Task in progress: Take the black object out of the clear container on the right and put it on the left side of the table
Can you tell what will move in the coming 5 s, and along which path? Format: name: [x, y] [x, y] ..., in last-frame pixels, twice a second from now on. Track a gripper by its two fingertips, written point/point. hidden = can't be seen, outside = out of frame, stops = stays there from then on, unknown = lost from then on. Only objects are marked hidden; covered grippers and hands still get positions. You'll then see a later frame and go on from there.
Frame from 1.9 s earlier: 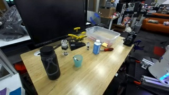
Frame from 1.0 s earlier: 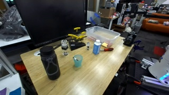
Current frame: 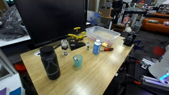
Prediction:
gripper: [116, 20]/[113, 21] [116, 20]/[113, 21] [111, 21]/[107, 22] [105, 23]/[99, 24] [105, 28]/[98, 29] [104, 32]/[98, 33] [104, 32]/[98, 33] [103, 33]/[98, 34] [103, 35]/[98, 37] [101, 36]/[96, 38] [101, 37]/[96, 38]

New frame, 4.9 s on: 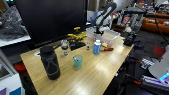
small black wheeled part: hidden hidden hidden hidden [97, 34] [96, 33] [94, 30] [92, 29] [87, 29] [89, 38] [91, 44]
gripper: [101, 37]/[96, 38] [101, 37]/[96, 38] [100, 38]/[97, 38] [99, 39]/[97, 39] [98, 36]/[96, 37] [97, 32]/[95, 33] [95, 30]/[93, 30] [95, 28]/[93, 28] [88, 28]/[86, 28] [89, 38]/[88, 38] [91, 44]/[91, 44]

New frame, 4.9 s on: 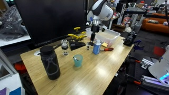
small black wheeled part: [91, 44] [89, 46] [88, 47] [88, 49] [87, 53] [86, 54] [85, 56] [84, 61] stops
teal plastic cup: [78, 61] [78, 61] [78, 61] [78, 61] [78, 61] [78, 61] [78, 61] [74, 64] [73, 65] [73, 65] [72, 65]
black and white marker: [76, 59] [76, 59] [76, 59] [76, 59] [76, 59] [76, 59] [76, 59] [72, 62] [71, 63] [70, 63] [70, 64]
gripper: [91, 45]/[91, 45] [90, 46]/[90, 46] [88, 47]/[87, 47] [88, 48]/[87, 48] [87, 54]/[87, 55] [86, 53]/[86, 55] [86, 52]/[85, 55] [84, 56]/[82, 60] [82, 57]/[80, 63] [82, 57]/[78, 63] [80, 57]/[77, 63]

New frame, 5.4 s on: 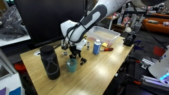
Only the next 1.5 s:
gripper: [80, 57]/[76, 63] [79, 57]/[75, 63] [79, 55]/[74, 60] [81, 48]/[75, 54]

